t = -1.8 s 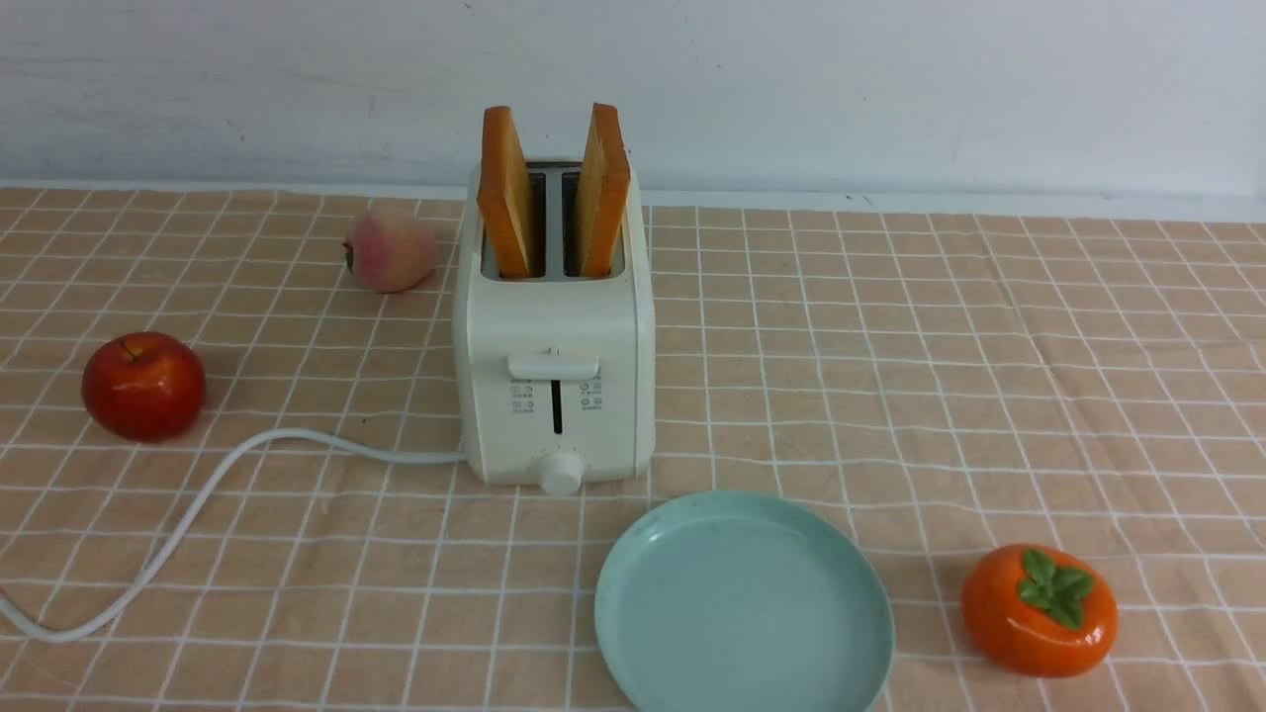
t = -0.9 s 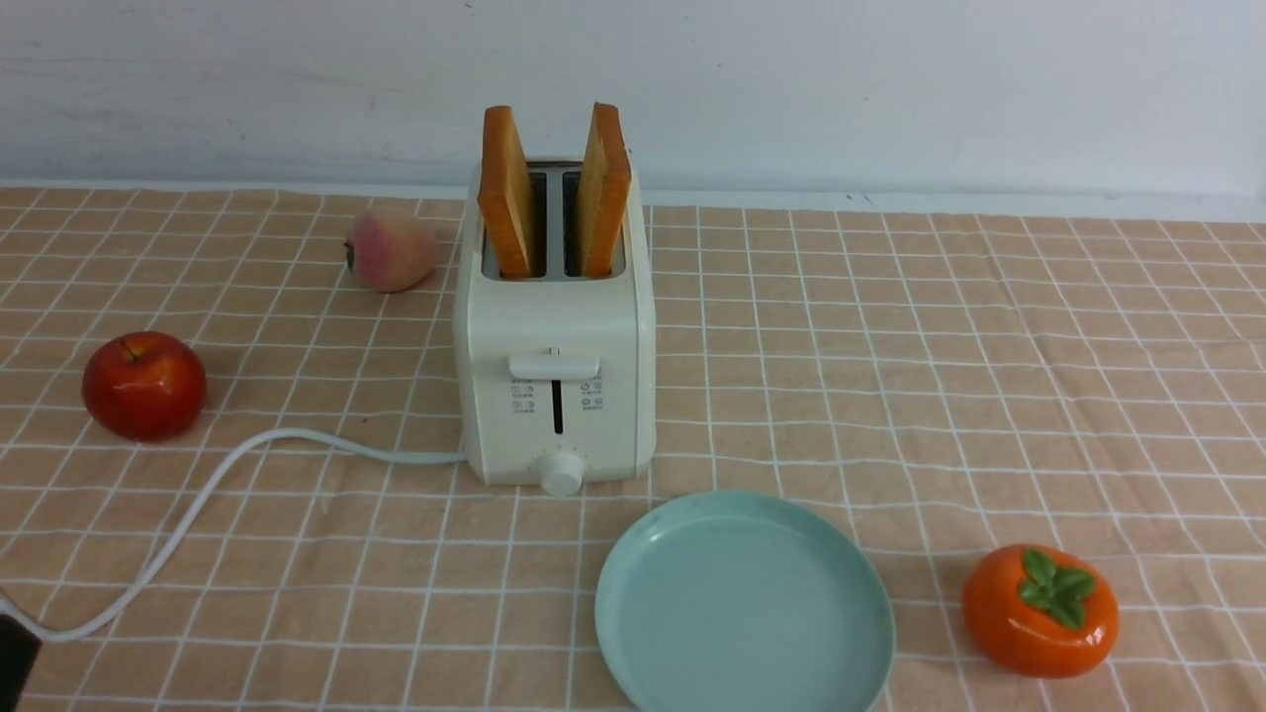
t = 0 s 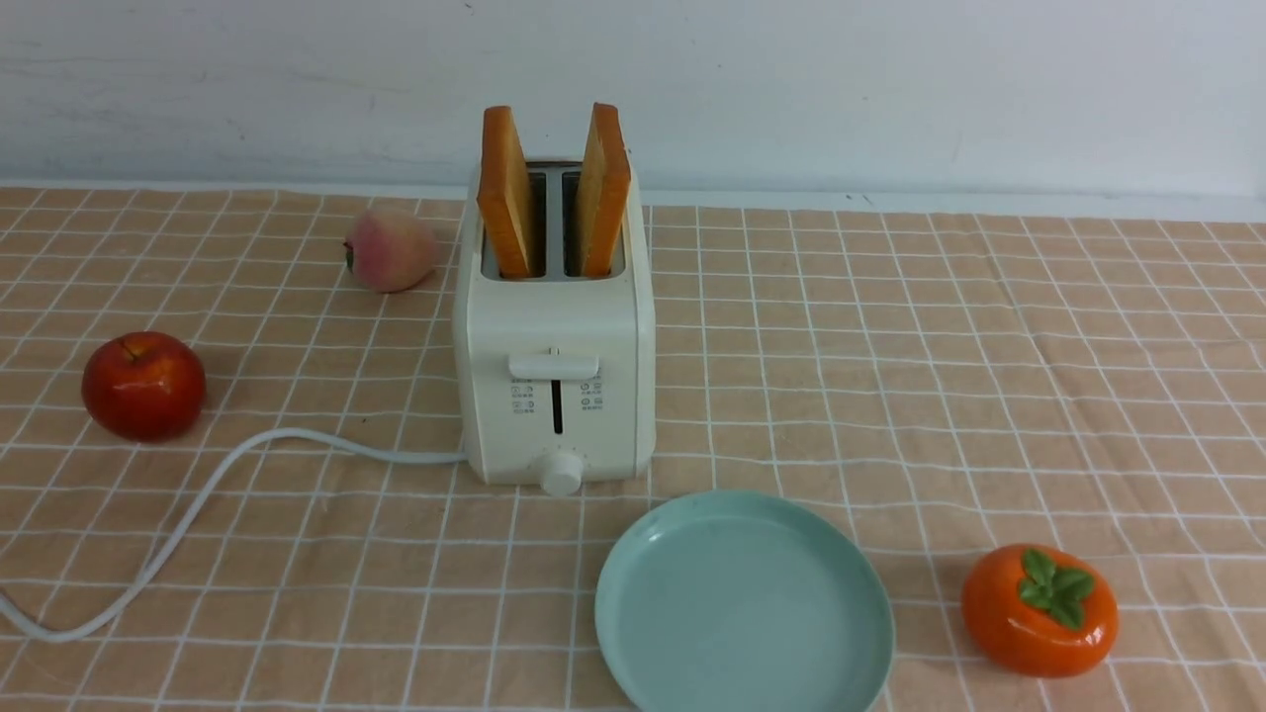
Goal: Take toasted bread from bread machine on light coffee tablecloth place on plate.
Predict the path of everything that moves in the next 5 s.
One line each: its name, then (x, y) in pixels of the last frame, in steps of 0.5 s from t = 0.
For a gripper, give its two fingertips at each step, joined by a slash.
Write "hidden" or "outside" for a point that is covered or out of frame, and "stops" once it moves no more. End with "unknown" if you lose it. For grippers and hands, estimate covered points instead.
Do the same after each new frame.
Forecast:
toasted bread slice: (603, 198) (603, 198) (603, 198) (605, 196) (608, 192) (686, 206) (878, 247) (736, 551) (749, 575) (753, 588) (752, 591)
robot's left gripper: outside (104, 622)/(155, 604) outside/(179, 710) outside outside outside outside outside outside (165, 519)/(210, 497) (243, 562)/(290, 548)
robot's right gripper: outside outside (940, 396)/(969, 410) (618, 161)/(676, 165) (591, 183)/(646, 187) (656, 47)/(672, 50) (893, 183)/(910, 184) (744, 512)/(756, 514) (769, 465)/(817, 458) (786, 296)/(851, 290) (873, 285)/(940, 273)

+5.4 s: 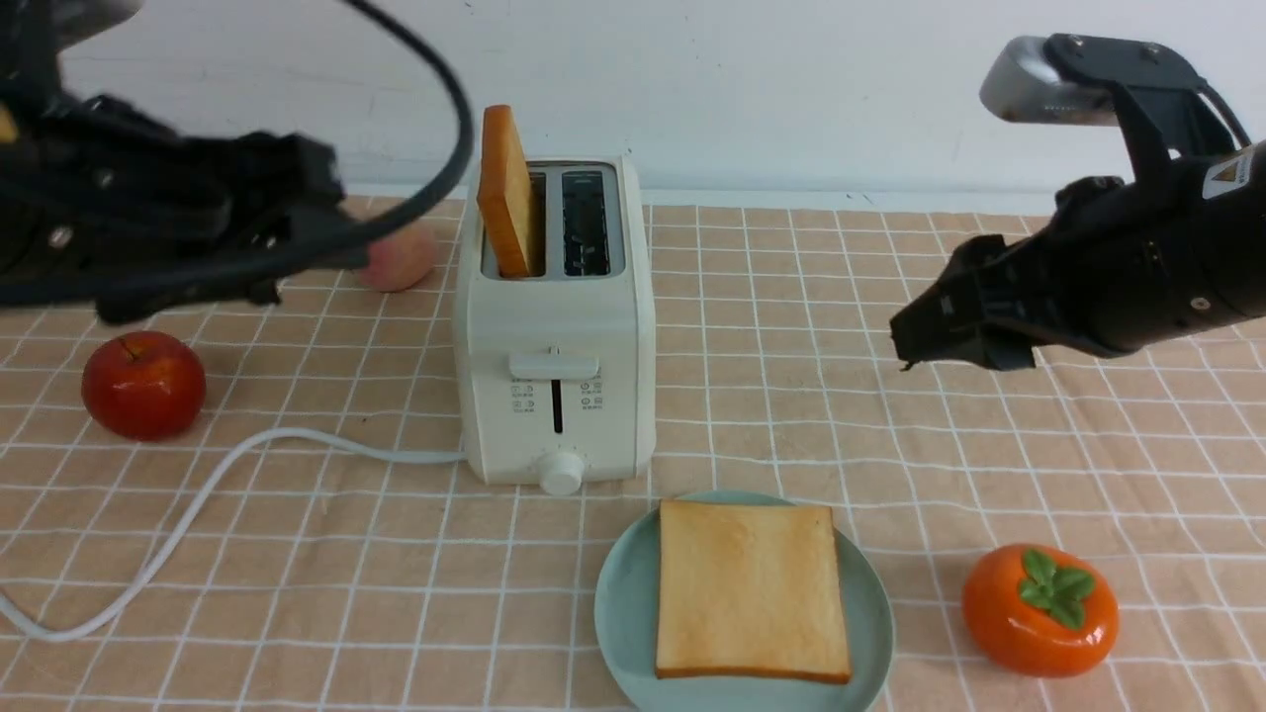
toasted bread slice: (506, 198) (506, 198) (508, 193) (555, 264) (633, 389) (710, 513) (695, 573) (684, 585) stops
robot's left gripper: (283, 281)/(369, 254) (429, 185)/(525, 178) (519, 214)/(558, 210) (364, 24)/(390, 23) (631, 449)/(652, 448) (699, 517)/(713, 508) (636, 569)/(712, 546) (373, 527)/(474, 539) (134, 490)/(134, 490) outside outside
robot's right gripper: (895, 344)/(965, 332) (897, 375)/(967, 364) (902, 408)/(972, 395) (909, 433)/(978, 420) (915, 455)/(983, 440) (921, 473)/(989, 457) (925, 484)/(993, 467) (977, 465)/(1043, 445) outside outside outside

